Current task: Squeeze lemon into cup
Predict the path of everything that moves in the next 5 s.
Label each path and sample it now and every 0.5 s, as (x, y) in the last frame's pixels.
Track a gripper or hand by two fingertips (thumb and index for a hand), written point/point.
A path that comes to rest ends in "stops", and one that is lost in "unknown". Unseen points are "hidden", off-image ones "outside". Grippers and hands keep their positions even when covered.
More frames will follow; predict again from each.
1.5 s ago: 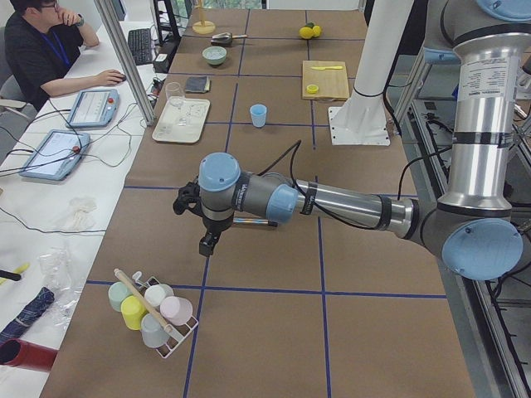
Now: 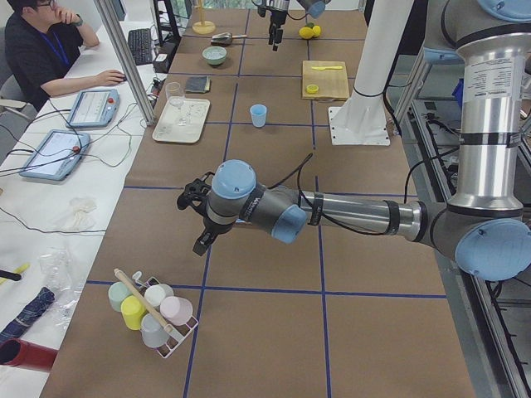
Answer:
robot's right gripper: (274, 52)/(270, 46) (294, 78)/(290, 69) (308, 87)/(305, 76) (311, 88)/(307, 77) (314, 94)/(310, 83) stops

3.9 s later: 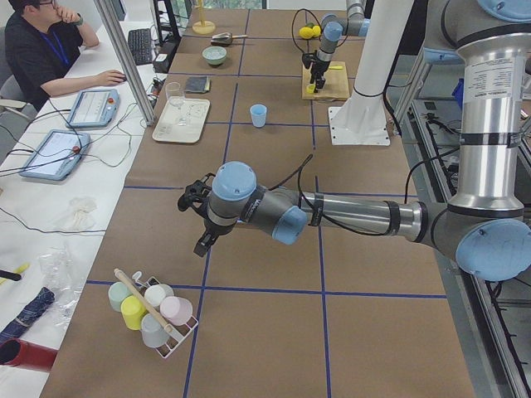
yellow lemon slice: (312, 87) (312, 87) (312, 87) (312, 87) (311, 86) (311, 86) (306, 83) (300, 80) (292, 78) (275, 81) (263, 93)
robot's right gripper: (314, 93)/(311, 84) (314, 93)/(311, 85) (315, 93)/(311, 85) (314, 93)/(311, 86) (314, 93)/(311, 86) (314, 91)/(311, 85) (313, 86)/(310, 79) (308, 84)/(306, 77) (295, 83)/(294, 76) (278, 87)/(277, 79) (266, 95)/(265, 88)

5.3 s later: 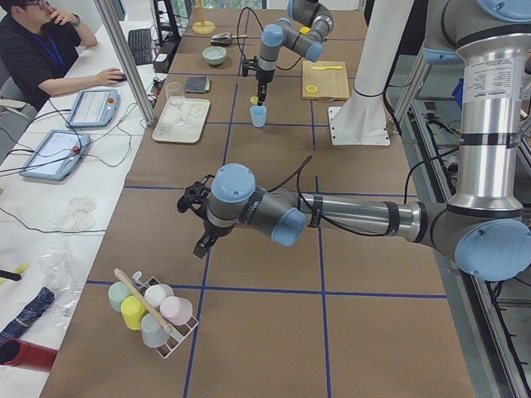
hand on the left: (51, 17)/(46, 8) (68, 34)/(60, 37) (67, 49)/(61, 55) (65, 61)/(62, 67) stops
hand on the right: (114, 70)/(124, 74) (85, 36)/(93, 43) (53, 18)/(55, 19) (30, 6)/(27, 3) (42, 13)/(46, 11) (51, 17)/(59, 17) (47, 18)/(54, 16) (43, 18)/(49, 15) stops
robot's left gripper: (202, 252)/(220, 229) (202, 253)/(221, 229) (203, 253)/(221, 230) (201, 246)/(221, 224) (216, 235)/(224, 211) (235, 229)/(237, 211) (234, 224)/(236, 212) (229, 224)/(233, 213) stops
robot's right gripper: (259, 107)/(259, 99) (257, 111)/(257, 104) (258, 112)/(258, 101) (256, 99)/(254, 88) (249, 70)/(245, 60) (251, 54)/(248, 46) stops

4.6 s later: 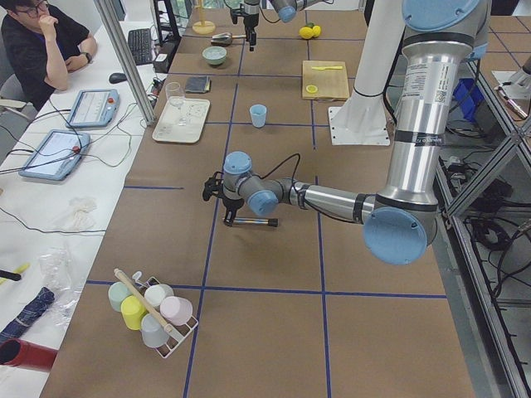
steel muddler with black tip: (250, 221) (250, 221) (250, 221) (250, 221) (250, 221) (250, 221) (250, 221) (250, 221) (251, 221) (247, 203) (246, 181)
hand on the right: (40, 20)/(46, 17) (39, 20)/(45, 17) (39, 20)/(45, 17) (39, 20)/(44, 17) (38, 21)/(43, 17) (37, 21)/(43, 17) (35, 23)/(41, 19) (30, 27)/(35, 23) (25, 32)/(30, 26) stops
robot's left gripper: (229, 226)/(232, 217) (229, 225)/(232, 216) (230, 225)/(232, 216) (231, 225)/(233, 216) (233, 224)/(235, 215) (234, 225)/(236, 216) (234, 225)/(236, 217) (234, 225)/(237, 218) (236, 225)/(238, 218) (236, 218)/(237, 212) (228, 175)/(231, 169)

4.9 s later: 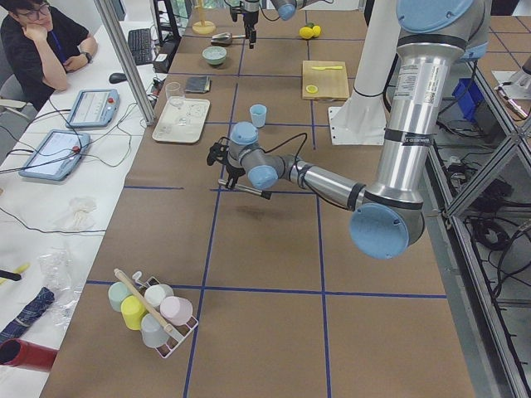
steel muddler with black tip: (245, 188) (251, 153) (258, 119) (265, 84) (265, 74) (264, 69) (260, 77) (256, 84) (254, 91) stops
robot's left gripper: (230, 187)/(232, 182) (225, 130)/(230, 125) (231, 93)/(237, 89) (257, 74)/(263, 72) (269, 60)/(274, 58) (256, 60)/(263, 59) (252, 72)/(258, 70) (250, 75)/(256, 73) (247, 81)/(253, 79) (248, 88)/(253, 86) (248, 89)/(253, 87)
robot's right gripper: (251, 49)/(247, 40) (250, 26)/(245, 17) (263, 5)/outside (278, 0)/outside outside outside outside outside stops

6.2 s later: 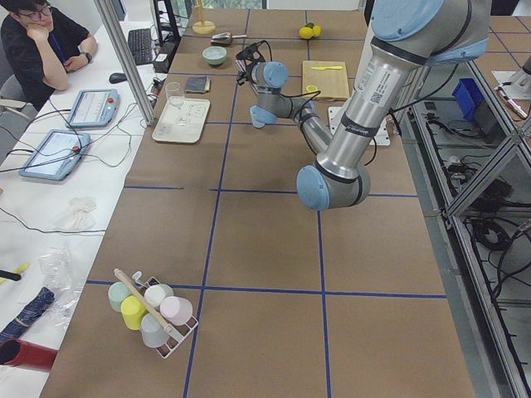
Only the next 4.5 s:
steel muddler with black tip: (248, 80) (254, 123) (260, 166) (263, 191) (262, 197) (261, 202) (261, 206) hidden hidden hidden
robot's left gripper: (241, 76)/(246, 72) (243, 130)/(248, 125) (252, 180)/(254, 174) (247, 200)/(248, 194) (245, 206)/(245, 200) (247, 208)/(248, 203) (246, 212)/(250, 195) (236, 214)/(244, 196) (205, 248)/(219, 228) (218, 280)/(226, 253)

